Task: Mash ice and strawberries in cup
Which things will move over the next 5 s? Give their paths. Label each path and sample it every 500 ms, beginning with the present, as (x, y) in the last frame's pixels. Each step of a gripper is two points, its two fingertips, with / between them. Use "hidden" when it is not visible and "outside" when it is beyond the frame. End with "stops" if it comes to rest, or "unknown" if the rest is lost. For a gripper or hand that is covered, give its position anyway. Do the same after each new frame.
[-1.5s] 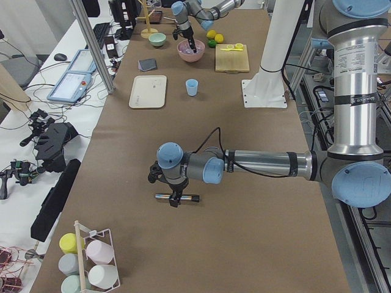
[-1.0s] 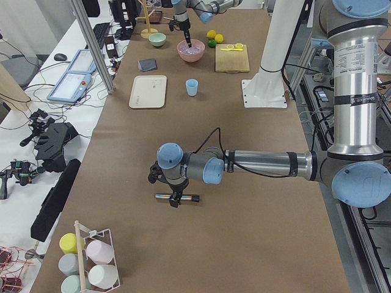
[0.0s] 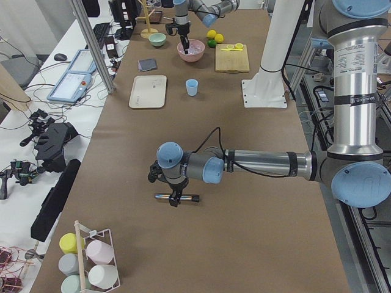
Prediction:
clear ice cube: (186, 53) (186, 62) (186, 72) (188, 78) (189, 81) hidden hidden hidden hidden hidden hidden
robot's left gripper: (178, 203)/(186, 184) (178, 203)/(186, 184) (179, 201)/(186, 182) (179, 200)/(187, 182) (180, 201)/(187, 183) (177, 198)/(185, 179) (173, 188)/(180, 170) (174, 164)/(180, 148) (176, 153)/(181, 138) (174, 160)/(180, 145) (175, 160)/(180, 145)
robot's right gripper: (186, 56)/(185, 55) (185, 65)/(184, 64) (185, 75)/(184, 73) (187, 81)/(186, 79) (189, 82)/(187, 79) (188, 73)/(186, 67) (186, 58)/(183, 52) (186, 45)/(182, 39) (188, 34)/(183, 28) (188, 27)/(184, 22) (186, 22)/(183, 16)

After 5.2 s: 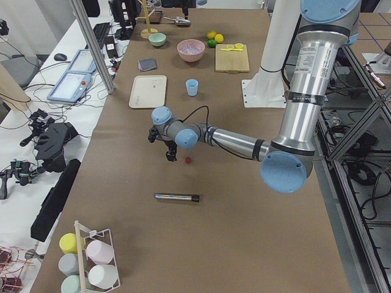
red strawberry: (188, 160) (188, 160) (188, 160) (188, 160) (188, 160) (187, 156) (183, 126) (183, 104) (189, 94) (195, 84) hidden
robot's left gripper: (175, 160)/(180, 146) (176, 162)/(182, 148) (181, 168)/(187, 154) (184, 166)/(188, 157) (185, 164)/(187, 159) (184, 157)/(187, 153) (178, 133)/(180, 129) (178, 104)/(180, 100) (188, 90)/(189, 87) (192, 86)/(194, 83) (194, 83)/(196, 80)
robot's right gripper: (186, 21)/(184, 15) (188, 15)/(186, 9) (190, 13)/(187, 7) (190, 13)/(187, 7) (190, 12)/(187, 6) (190, 12)/(187, 6) (191, 11)/(188, 5) (191, 11)/(189, 5) stops

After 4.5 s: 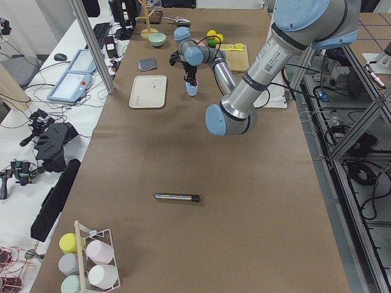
robot's left gripper: (192, 86)/(194, 83) (194, 83)/(196, 80) (192, 84)/(194, 80) (189, 85)/(193, 78) (180, 91)/(185, 80) (167, 103)/(171, 91) (156, 122)/(161, 109) (145, 135)/(152, 121) (136, 155)/(143, 139) (142, 181)/(147, 163) (147, 197)/(152, 180)

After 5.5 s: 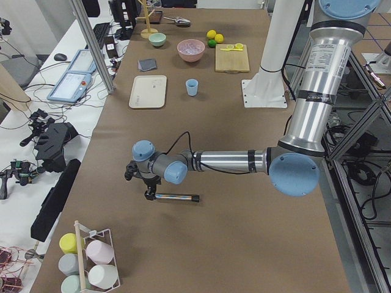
steel muddler with black tip: (177, 197) (177, 197) (177, 197) (177, 197) (178, 197) (170, 184) (162, 170) (154, 156) (150, 136) (150, 119) (153, 105)
robot's left gripper: (154, 199)/(159, 185) (159, 199)/(163, 189) (160, 200)/(163, 190) (161, 201)/(164, 192) (161, 200)/(163, 193) (161, 198)/(162, 193) (152, 186)/(153, 181) (137, 158)/(139, 153) (132, 128)/(135, 125) (135, 121)/(137, 118) (132, 104)/(135, 101)

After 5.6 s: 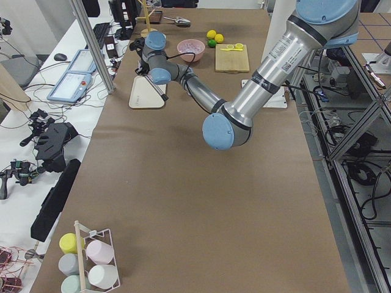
robot's left gripper: (143, 76)/(147, 73) (159, 59)/(163, 57) (176, 49)/(180, 47) (178, 55)/(183, 53) (180, 57)/(184, 55) (180, 59)/(184, 56) (179, 60)/(183, 58) (179, 60)/(183, 58) (179, 63)/(183, 62) (177, 61)/(181, 59) (177, 61)/(180, 59)

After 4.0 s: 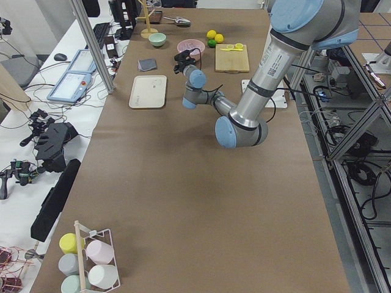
steel muddler with black tip: hidden hidden hidden hidden hidden hidden hidden (147, 121) (142, 143) (150, 162) (162, 179)
robot's left gripper: (179, 63)/(183, 61) (177, 61)/(181, 59) (177, 61)/(180, 59) (178, 63)/(182, 61) (173, 59)/(177, 57) (162, 63)/(166, 60) (152, 95)/(155, 92) (138, 121)/(141, 116) (134, 145)/(136, 140) (156, 172)/(157, 166) (170, 190)/(170, 184)

